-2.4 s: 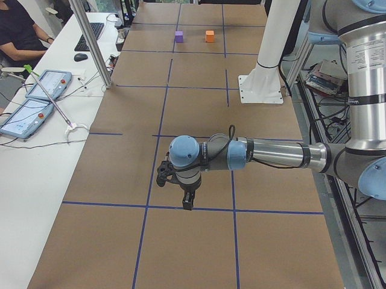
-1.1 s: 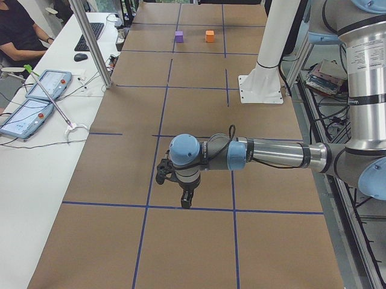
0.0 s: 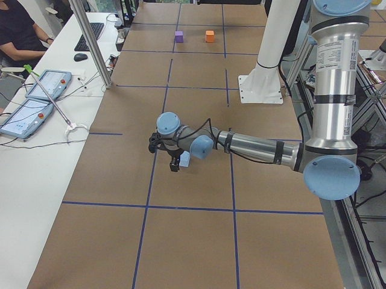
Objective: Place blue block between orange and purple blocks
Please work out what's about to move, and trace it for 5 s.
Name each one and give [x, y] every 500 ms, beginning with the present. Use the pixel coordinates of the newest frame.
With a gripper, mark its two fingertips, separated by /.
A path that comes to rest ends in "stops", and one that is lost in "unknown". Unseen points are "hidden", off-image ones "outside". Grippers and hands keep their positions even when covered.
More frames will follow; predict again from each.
light blue block: [183, 159] [183, 159] [183, 159] [183, 154] [185, 129] [189, 92] [190, 86] stops
robot's left gripper: [177, 170]/[181, 153] [180, 163]/[184, 148] [182, 163]/[185, 149] [182, 164]/[186, 151] [177, 131]/[178, 123] [188, 95]/[189, 88] [191, 88]/[191, 83] [191, 89]/[191, 84] [190, 89]/[190, 82] [183, 80]/[185, 70] [180, 77]/[182, 64]
robot's right gripper: [199, 5]/[197, 1] [199, 6]/[197, 1] [199, 6]/[197, 2] [199, 6]/[197, 2] [199, 7]/[197, 3] [198, 7]/[196, 3] [198, 8]/[195, 4] [198, 10]/[195, 5] [197, 10]/[194, 6] [191, 13]/[188, 9] [183, 29]/[183, 26]

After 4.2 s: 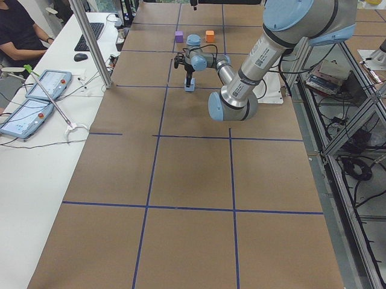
light blue block: [189, 85] [189, 85] [189, 85] [189, 85] [189, 85] [189, 85] [189, 85] hidden hidden hidden [193, 33]
robot's left gripper: [188, 87]/[189, 78] [181, 76]/[182, 65] [180, 81]/[182, 68] [179, 101]/[182, 87] stops
robot's right gripper: [195, 11]/[192, 7] [186, 19]/[185, 15] [183, 45]/[185, 40] [185, 70]/[188, 65] [187, 80]/[189, 74] [188, 86]/[189, 79] [186, 88]/[187, 82] [186, 79]/[187, 75] [188, 54]/[188, 50] [190, 38]/[190, 34] [191, 37]/[192, 33]

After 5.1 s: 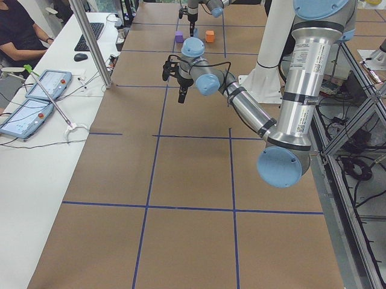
robot's left gripper: [180, 102]/[184, 87] [180, 102]/[183, 87] [181, 102]/[184, 87] [181, 102]/[184, 87] [181, 102]/[184, 87] [181, 108]/[184, 94] [179, 130]/[185, 116] [170, 164]/[180, 149] [173, 194]/[178, 174] [175, 192]/[179, 171] [175, 203]/[179, 182]
robot's right gripper: [191, 37]/[192, 33] [190, 39]/[191, 35] [190, 39]/[190, 35] [190, 40]/[191, 36] [190, 40]/[191, 34] [190, 35]/[190, 28] [190, 21]/[190, 15] [195, 9]/[195, 4] [198, 3]/outside [198, 3]/outside [199, 6]/[198, 1]

